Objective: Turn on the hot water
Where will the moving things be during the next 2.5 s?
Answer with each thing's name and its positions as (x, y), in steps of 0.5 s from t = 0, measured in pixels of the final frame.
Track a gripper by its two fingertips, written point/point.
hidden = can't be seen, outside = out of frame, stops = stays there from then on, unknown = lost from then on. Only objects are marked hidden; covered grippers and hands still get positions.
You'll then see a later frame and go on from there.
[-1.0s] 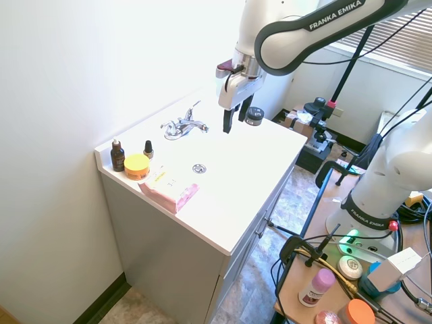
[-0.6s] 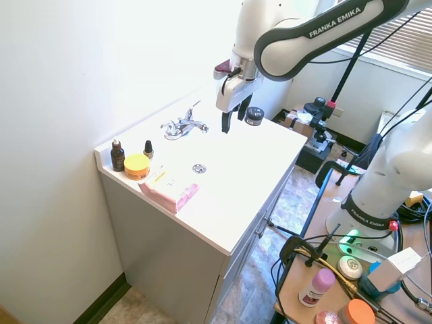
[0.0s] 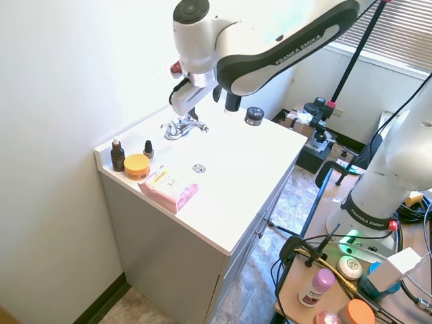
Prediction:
Franka two-finger gripper: (197, 120)/(216, 102) (176, 121)/(197, 103) (166, 124)/(188, 106) (162, 126)/(183, 108) (168, 127)/(188, 110) (175, 126)/(194, 111)

